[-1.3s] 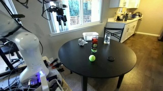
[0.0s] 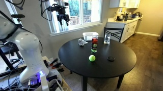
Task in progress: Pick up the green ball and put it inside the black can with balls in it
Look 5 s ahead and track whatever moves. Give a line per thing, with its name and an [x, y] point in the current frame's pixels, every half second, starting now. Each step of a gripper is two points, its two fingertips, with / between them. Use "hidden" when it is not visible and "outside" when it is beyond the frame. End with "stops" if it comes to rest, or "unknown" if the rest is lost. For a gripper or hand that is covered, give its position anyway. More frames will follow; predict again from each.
gripper: [68, 26]/[62, 25] [76, 29]/[69, 29] [82, 35]/[75, 35] [82, 35]/[75, 35] [87, 36]/[80, 36] [93, 43]/[86, 43] [92, 47]/[85, 46] [93, 53]/[86, 51] [95, 55]/[87, 52] [94, 55]/[87, 52] [93, 55]/[86, 52]

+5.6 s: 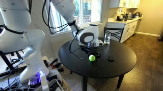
green tennis ball: [92, 58] [93, 58] [95, 57] [95, 57] [95, 57] [96, 57] [96, 57] hidden hidden hidden hidden
gripper: [96, 61]/[89, 58] [97, 63]/[90, 60] [97, 63]/[91, 59] [98, 61]/[92, 57] [99, 59]/[92, 56] [99, 60]/[93, 57] [98, 59]/[93, 57] [98, 56]/[93, 54] [96, 50]/[91, 49] [98, 40]/[93, 40] [100, 38]/[95, 38]

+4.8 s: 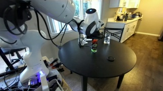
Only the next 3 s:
gripper: [99, 39]/[94, 39] [99, 35]/[94, 35] [99, 34]/[94, 35] [98, 36]/[94, 36] [98, 36]/[93, 36] stops

